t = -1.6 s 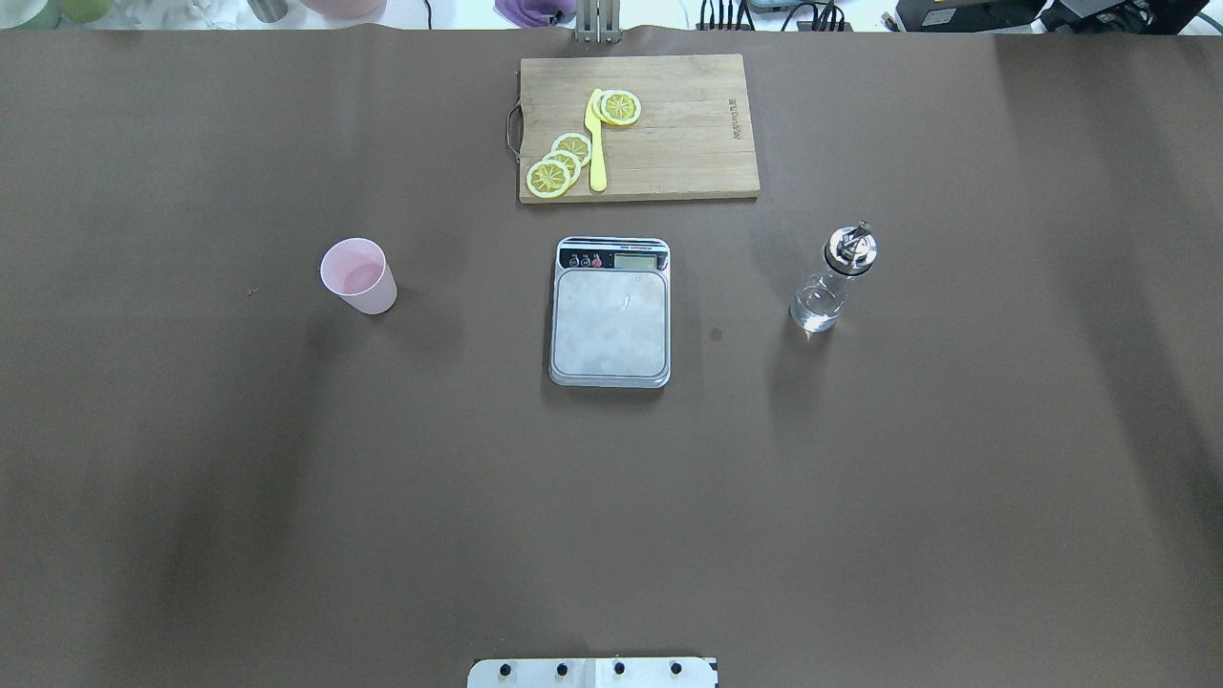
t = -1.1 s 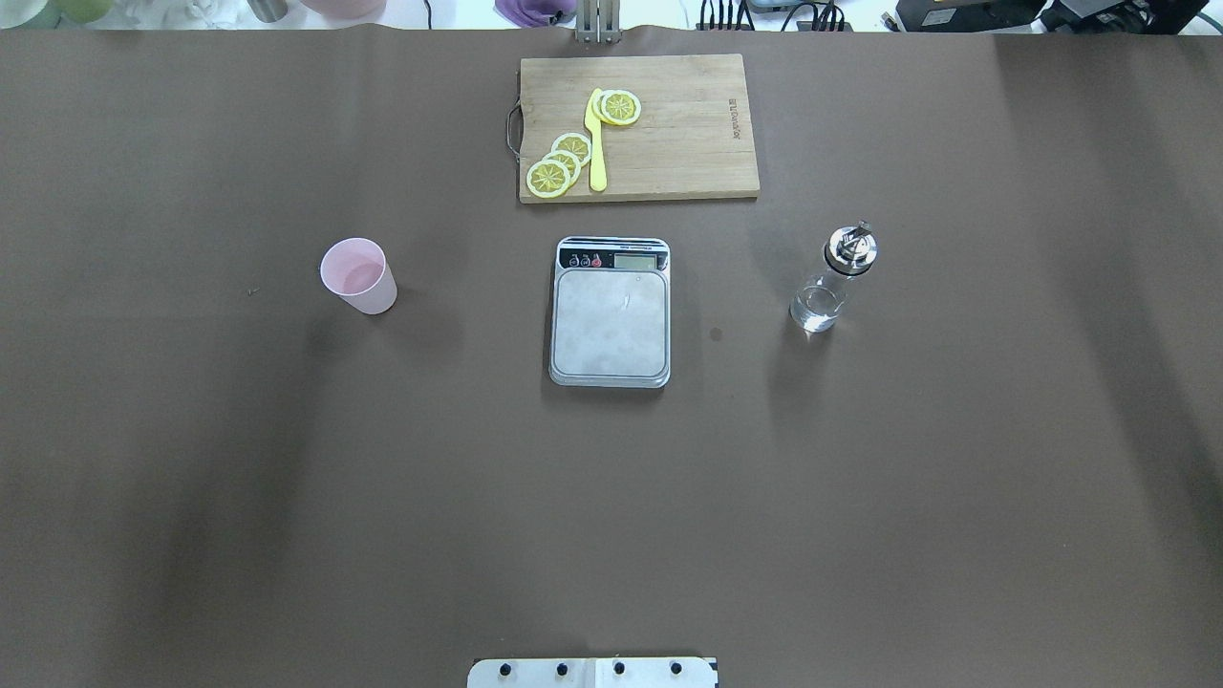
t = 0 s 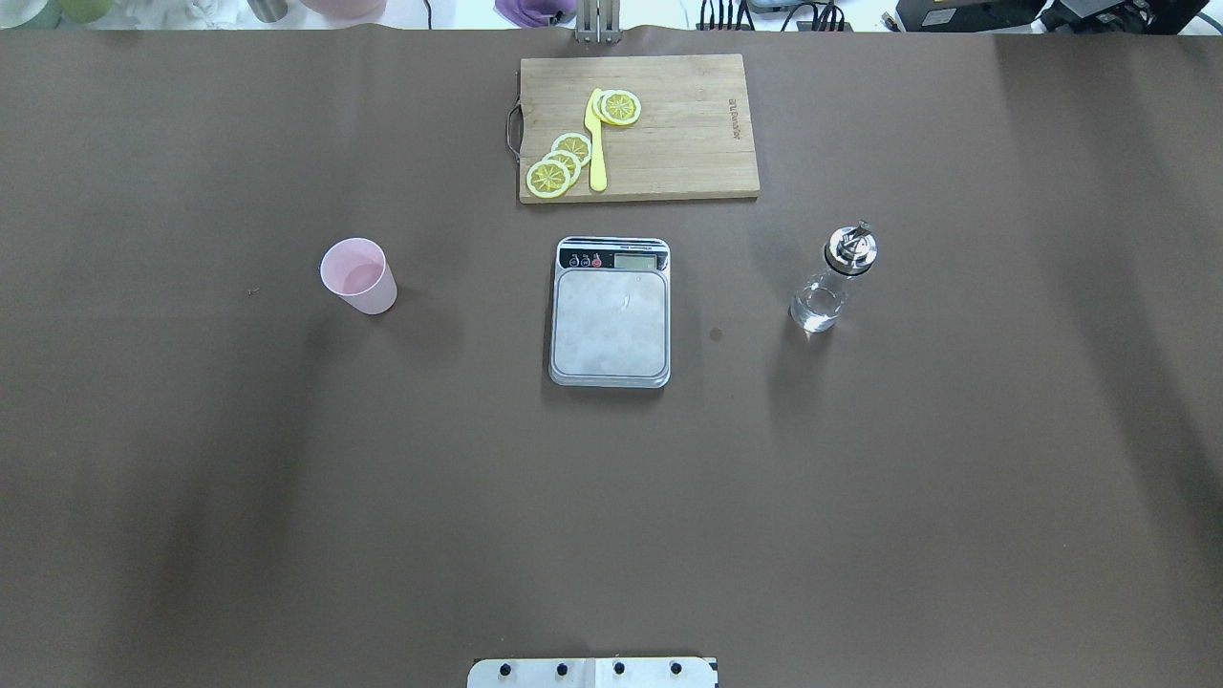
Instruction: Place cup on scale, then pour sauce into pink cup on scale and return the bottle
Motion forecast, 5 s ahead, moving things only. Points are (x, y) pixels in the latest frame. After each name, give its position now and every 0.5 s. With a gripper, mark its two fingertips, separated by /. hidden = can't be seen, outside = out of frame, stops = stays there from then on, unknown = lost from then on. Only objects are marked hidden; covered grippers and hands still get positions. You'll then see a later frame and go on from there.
robot's left gripper: outside outside outside outside outside outside outside/(54, 163) (145, 249)/(228, 234) (238, 268)/(314, 253) (267, 262)/(338, 249) (284, 271)/(347, 260)

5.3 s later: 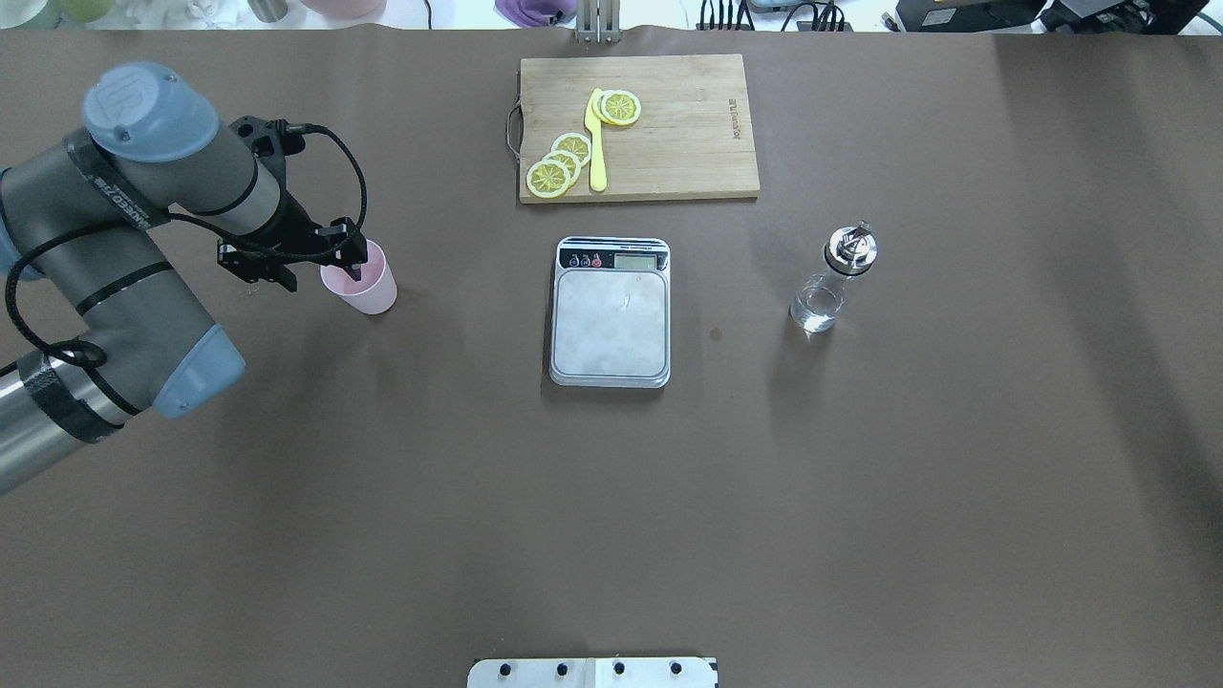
pink plastic cup: (359, 277) (363, 277) (366, 266) (407, 229) (512, 218) (587, 258) (611, 284) stops
robot's left gripper: (296, 283)/(355, 274) (318, 287)/(340, 283) (334, 270)/(336, 270) (356, 226)/(358, 225) (476, 227)/(478, 226) (566, 268)/(567, 267) (580, 294)/(581, 293) (580, 301)/(581, 301) (579, 303)/(585, 301) (554, 296)/(605, 274) (469, 269)/(549, 242)

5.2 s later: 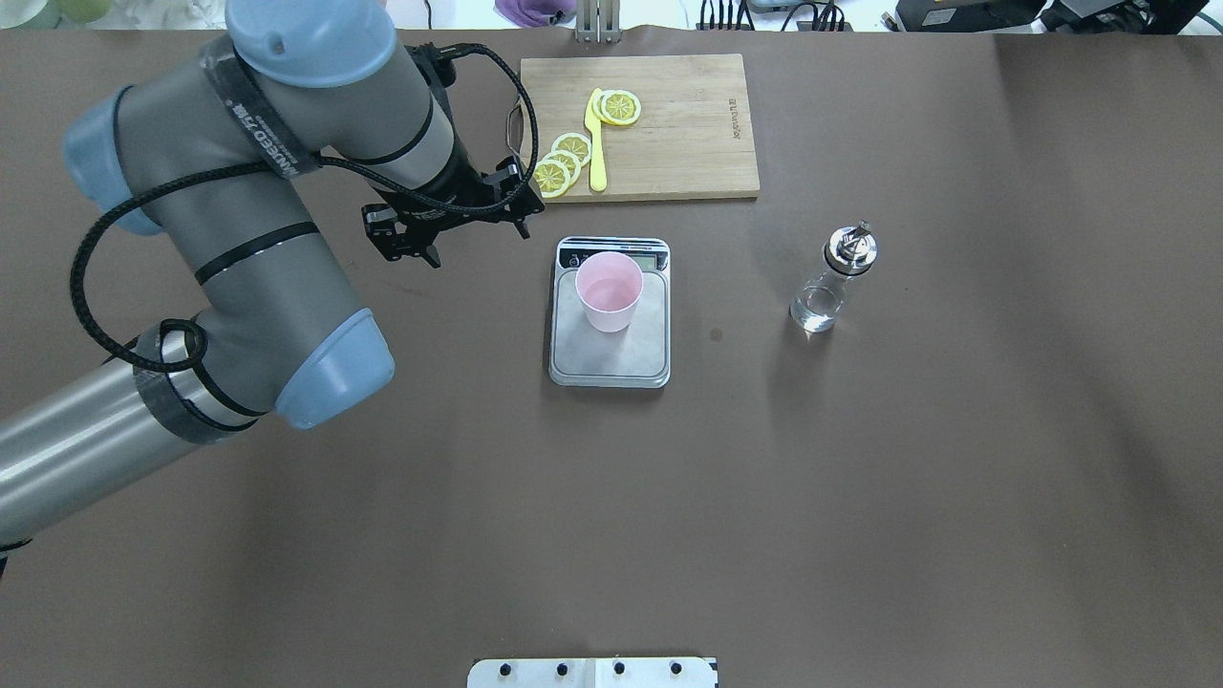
robot's left gripper: (442, 258)/(523, 232) (388, 238)/(469, 212) (344, 230)/(425, 205) (310, 224)/(391, 202) (260, 235)/(343, 217) (217, 223)/(301, 206) (197, 231)/(281, 215) stops
robot's right gripper: outside outside (1071, 138)/(1144, 97) (973, 162)/(1061, 122) (931, 221)/(1020, 190) (913, 314)/(995, 284) (901, 358)/(979, 328) (861, 371)/(932, 341) (816, 363)/(884, 333) (822, 355)/(890, 326) (823, 333)/(891, 305)

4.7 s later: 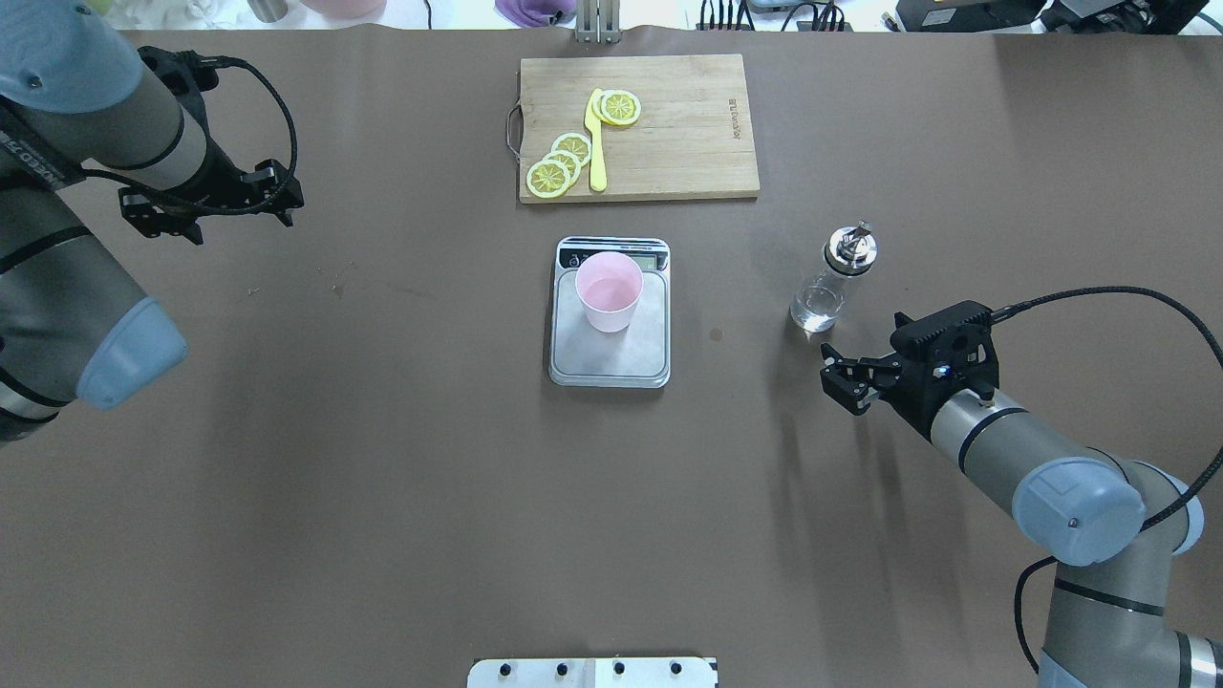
glass sauce bottle with metal spout: (833, 279) (833, 279) (833, 279) (834, 278) (835, 278) (834, 269) (830, 250) (826, 231) (811, 194) (778, 193) (758, 202)
robot's left gripper: (201, 235)/(284, 219) (202, 234)/(285, 219) (201, 235)/(284, 219) (203, 235)/(285, 220) (204, 234)/(287, 219) (204, 235)/(287, 219) (205, 234)/(288, 219) (205, 235)/(287, 219) (181, 219)/(266, 206) (57, 194)/(146, 200) outside/(41, 233)
robot's right gripper: (824, 346)/(892, 318) (818, 321)/(885, 292) (809, 309)/(876, 281) (802, 301)/(867, 276) (798, 291)/(861, 266) (797, 287)/(858, 264) (798, 277)/(842, 260) (798, 241)/(843, 220) (791, 203)/(837, 172) (769, 195)/(812, 157) (735, 219)/(769, 178)

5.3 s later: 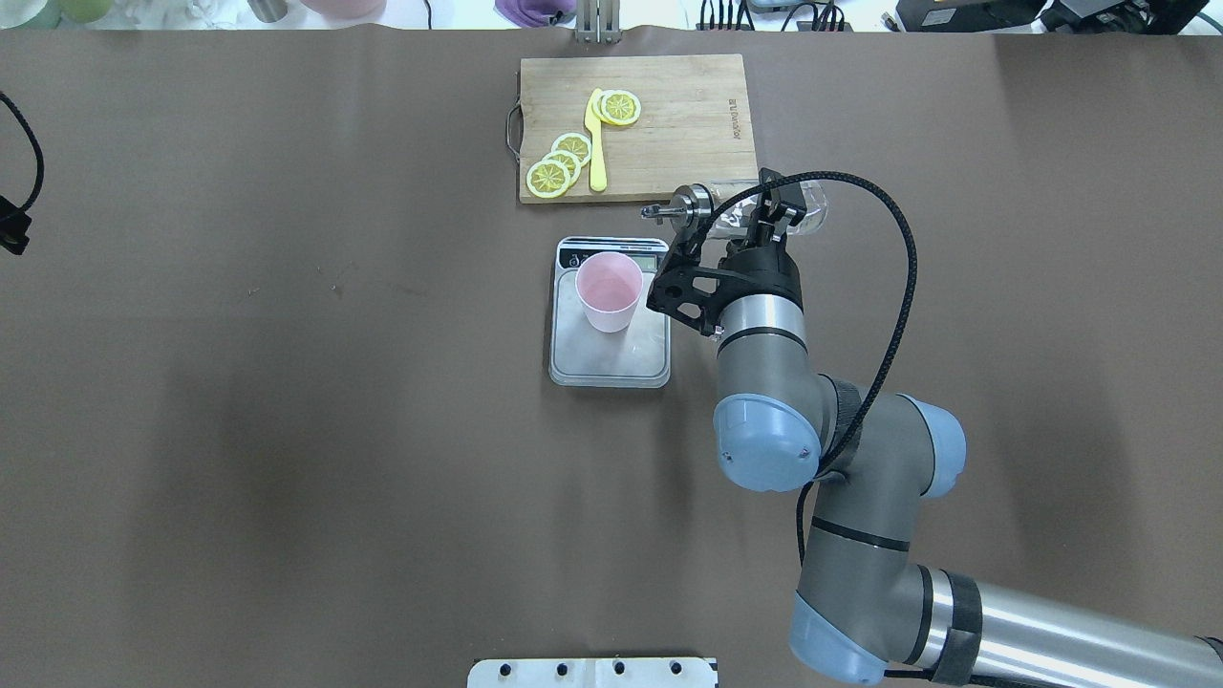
glass sauce bottle with metal spout: (747, 208) (756, 215) (757, 216) (746, 220) (740, 225) (738, 229) (737, 227) (733, 226) (724, 228) (719, 224) (745, 214)
robot's right gripper: (741, 217)/(767, 174) (758, 221)/(776, 181) (757, 222)/(772, 183) (748, 221)/(758, 183) (743, 227)/(749, 190) (744, 231)/(744, 195) (747, 228)/(743, 193) (741, 226)/(740, 190) (729, 231)/(740, 196) (717, 226)/(738, 189) (742, 209)/(778, 173)

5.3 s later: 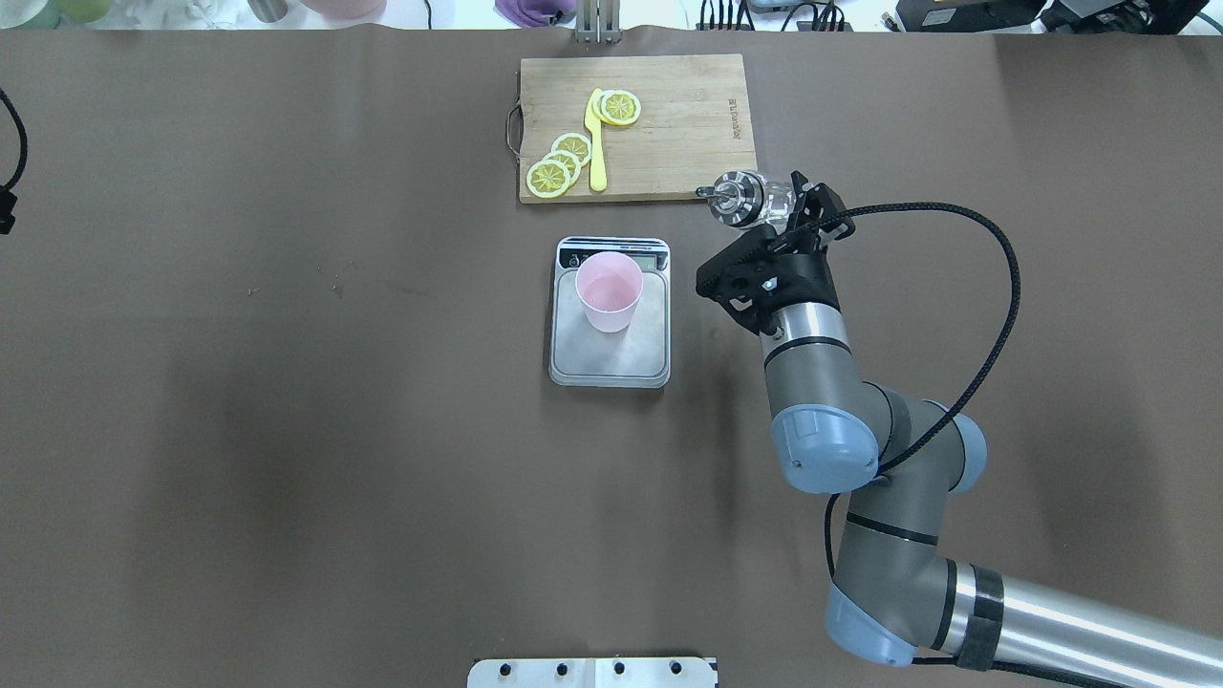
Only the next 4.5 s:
glass sauce bottle with metal spout: (761, 208) (817, 213) (888, 218) (922, 226) (932, 238) (930, 245) (930, 251) stops
robot's right gripper: (753, 210)/(797, 177) (801, 209)/(854, 182) (857, 213)/(911, 196) (892, 226)/(946, 215) (898, 243)/(949, 234) (897, 252)/(947, 243) (896, 253)/(945, 246) (899, 256)/(947, 250) (894, 259)/(955, 250) (893, 261)/(962, 249)

